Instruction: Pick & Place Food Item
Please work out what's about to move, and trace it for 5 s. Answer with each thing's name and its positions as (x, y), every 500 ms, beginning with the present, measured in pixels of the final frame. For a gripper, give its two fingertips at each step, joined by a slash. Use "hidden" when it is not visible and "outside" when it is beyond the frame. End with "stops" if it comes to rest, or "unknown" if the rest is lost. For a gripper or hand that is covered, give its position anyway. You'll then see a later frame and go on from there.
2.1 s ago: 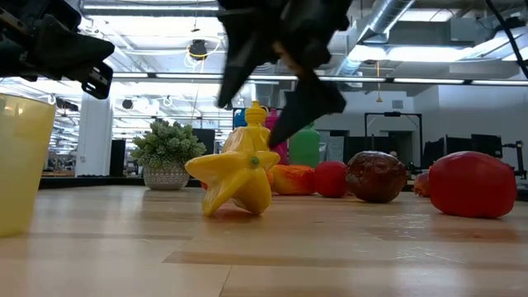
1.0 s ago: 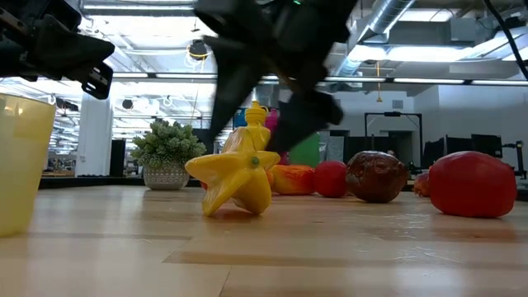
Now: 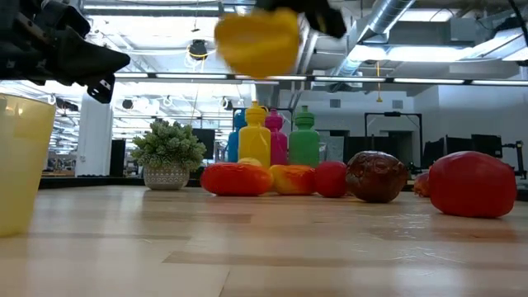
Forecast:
robot's right gripper: (255, 47)/(256, 48) outside outside outside outside outside outside outside outside (433, 0)/(439, 27) (381, 104)/(382, 108)

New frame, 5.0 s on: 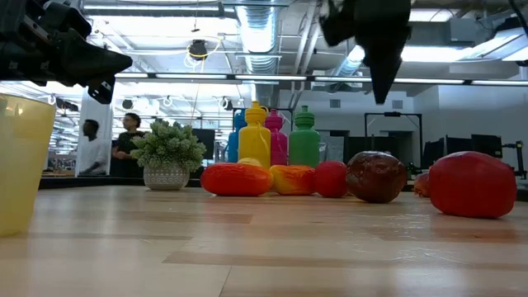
glossy brown round fruit: (376, 177) (378, 177) (379, 177) (373, 156) hidden hidden hidden hidden hidden hidden hidden
robot's right gripper: (381, 104)/(382, 108) (373, 150)/(374, 150) (373, 182)/(377, 177) (379, 176)/(381, 174) outside/(328, 34) outside outside outside outside outside outside

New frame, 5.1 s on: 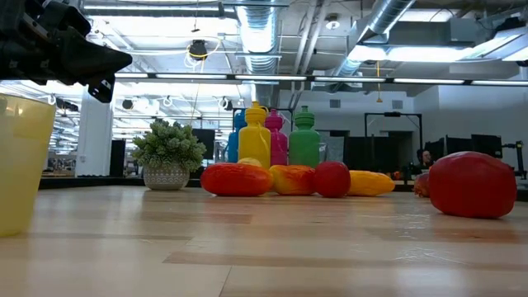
large red fruit: (472, 185) (472, 185) (472, 185) (473, 184) (474, 182) (477, 178) (460, 144) hidden hidden hidden hidden
robot's right gripper: outside outside (438, 57)/(464, 73) (457, 155)/(464, 155) (450, 198)/(463, 195) (472, 197)/(480, 196) (454, 177)/(462, 181) outside outside outside outside

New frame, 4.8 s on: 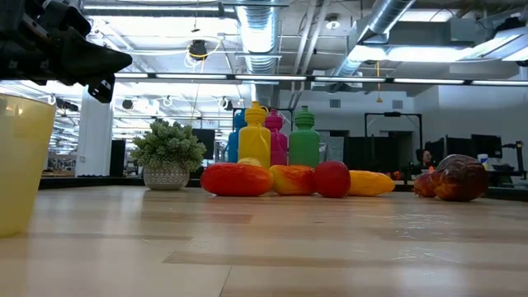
small red apple: (332, 179) (332, 179) (332, 179) (332, 179) (332, 179) (332, 179) (332, 179) (332, 179) (332, 179) (335, 164) (338, 146)
robot's right gripper: outside outside outside outside outside (378, 27)/(412, 47) (319, 101)/(354, 107) (307, 159)/(342, 158) (311, 160)/(347, 157) (316, 180)/(350, 178) (334, 181)/(357, 178)

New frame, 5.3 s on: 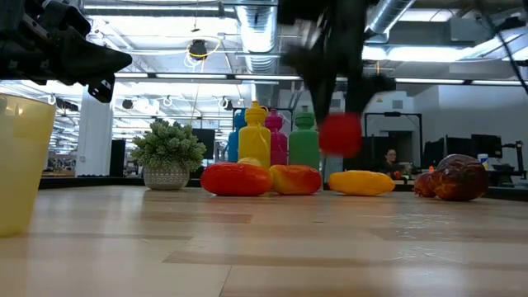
robot's right gripper: (325, 140)/(348, 143) outside outside outside outside outside outside outside outside outside outside

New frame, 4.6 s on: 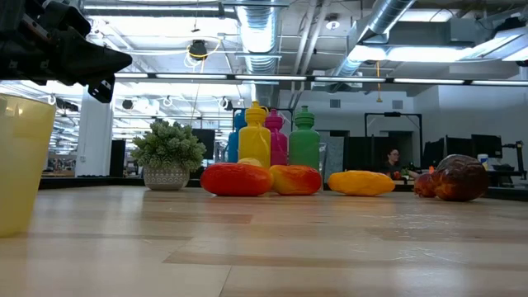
small dark red pomegranate: (427, 185) (427, 185) (427, 185) (427, 185) (427, 185) (427, 185) (424, 185) (422, 185) (444, 124) (466, 63) (488, 2)
robot's right gripper: outside outside outside (416, 68)/(446, 75) (395, 141)/(432, 134) (392, 163)/(433, 158) (398, 180)/(441, 179) (404, 184)/(437, 183) (411, 185)/(429, 184) (383, 144)/(397, 146) outside/(490, 20)

